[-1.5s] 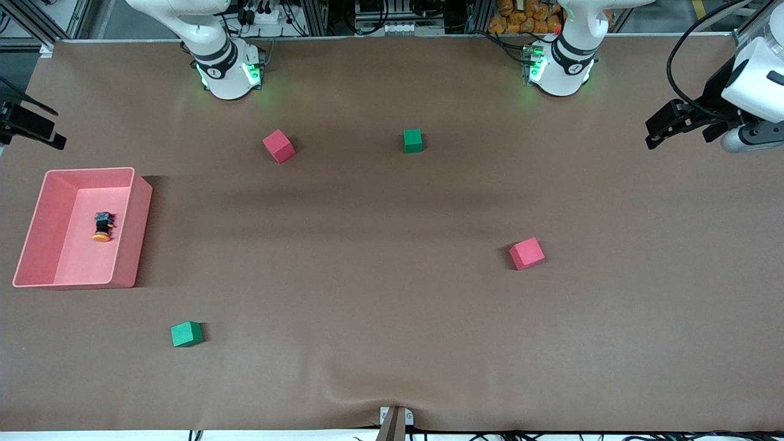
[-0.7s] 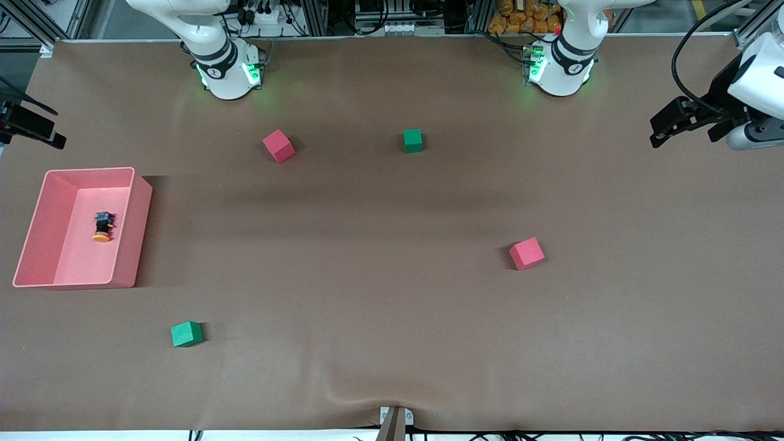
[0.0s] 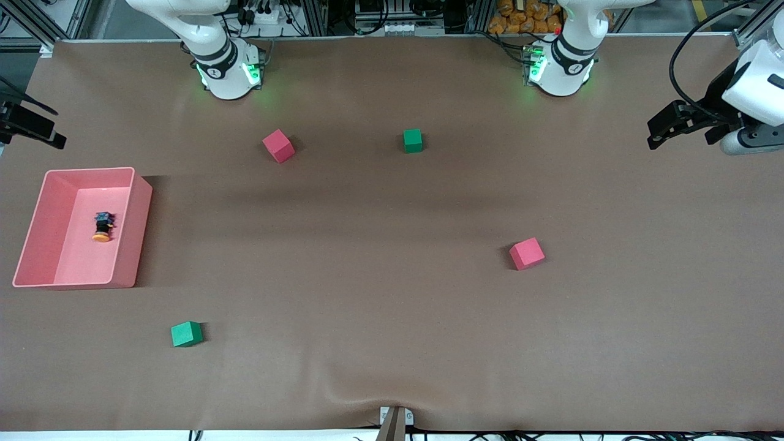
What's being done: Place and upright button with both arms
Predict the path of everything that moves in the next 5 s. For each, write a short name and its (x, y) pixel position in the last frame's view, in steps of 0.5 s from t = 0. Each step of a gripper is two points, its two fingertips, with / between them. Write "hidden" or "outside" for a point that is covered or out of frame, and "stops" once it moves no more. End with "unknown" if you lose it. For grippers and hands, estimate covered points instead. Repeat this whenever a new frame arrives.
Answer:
black push button with orange cap: (103, 227) (103, 227) (103, 227) (103, 227) (103, 227) (103, 227) (102, 227) (98, 227) (66, 224) (100, 221) (204, 226)
robot's left gripper: (652, 146)/(705, 140) (652, 146)/(705, 141) (651, 148)/(703, 142) (646, 151)/(698, 146) (636, 169)/(685, 164) (631, 178)/(680, 173) (638, 176)/(687, 172) (645, 173)/(695, 168) (647, 172)/(697, 167) (645, 171)/(695, 167) (634, 170)/(684, 167)
robot's right gripper: (12, 139)/(62, 143) (8, 138)/(58, 143) outside/(45, 153) outside/(28, 180) (33, 221)/(67, 220) (63, 239)/(93, 235) (83, 233)/(111, 228) (94, 233)/(104, 231) (64, 233)/(74, 231) (90, 227)/(102, 226) (220, 242)/(232, 242)

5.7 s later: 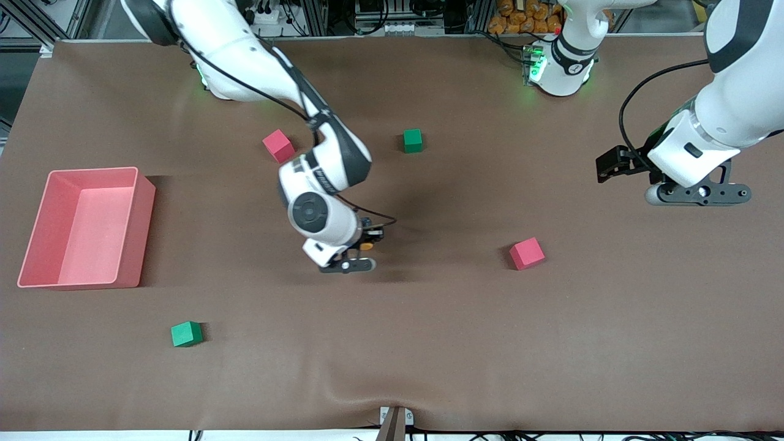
robot's left gripper: (601, 178)/(649, 179) (595, 181)/(642, 182) (576, 188)/(621, 188) (531, 190)/(575, 187) (471, 195)/(509, 191) (417, 207)/(451, 200) (389, 218)/(419, 209) (373, 229)/(402, 219) (357, 228)/(385, 219) stops
robot's right gripper: (358, 241)/(370, 240) (369, 243)/(381, 242) (353, 239)/(385, 240) (254, 258)/(289, 268) (134, 237)/(171, 248) (31, 176)/(74, 189) (37, 147)/(81, 160) (23, 150)/(69, 162) (19, 152)/(67, 161) (21, 150)/(71, 156) (32, 150)/(83, 155)

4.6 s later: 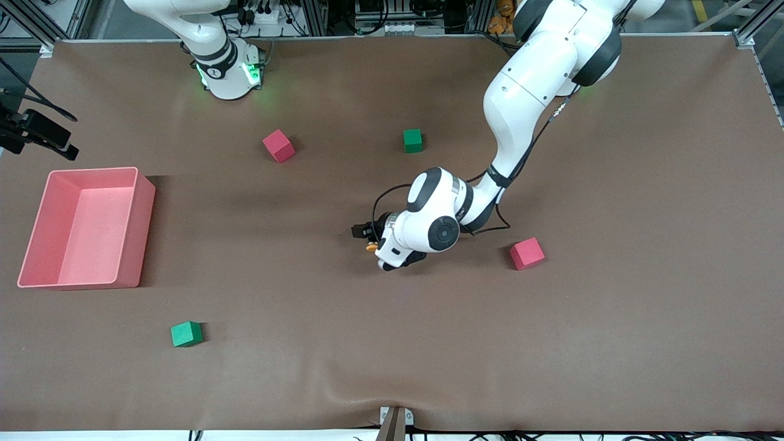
black push button with orange cap: (374, 236) (374, 236) (374, 236) (374, 236) (374, 236) (373, 237) (371, 241) (374, 250) (374, 260) stops
robot's left gripper: (355, 228)/(383, 220) (355, 232)/(382, 223) (351, 230)/(377, 222) (351, 229)/(374, 222) (351, 229)/(371, 222) (352, 230)/(371, 224) (356, 232)/(371, 227) (359, 241)/(371, 236) (360, 249)/(375, 247) (361, 250)/(377, 248) (355, 252)/(370, 247)
robot's right gripper: (23, 149)/(73, 155) (38, 151)/(89, 154) (42, 151)/(93, 154) (39, 151)/(91, 154) (39, 151)/(90, 154) (38, 151)/(89, 154) (38, 151)/(89, 154) (34, 150)/(85, 154) (21, 150)/(72, 155) (28, 150)/(79, 155) (28, 150)/(79, 155)

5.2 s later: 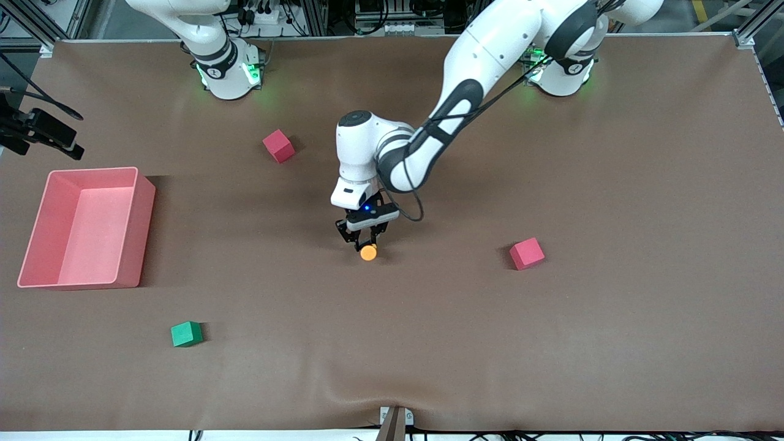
robot's left gripper: (356, 249)/(371, 244) (359, 246)/(374, 243) (359, 246)/(377, 242) (338, 233)/(368, 225) (316, 208)/(346, 197) (334, 205)/(369, 190) (427, 186)/(472, 170) (535, 173)/(587, 158) (618, 171)/(672, 166) (671, 141)/(724, 141) (655, 135)/(708, 137)

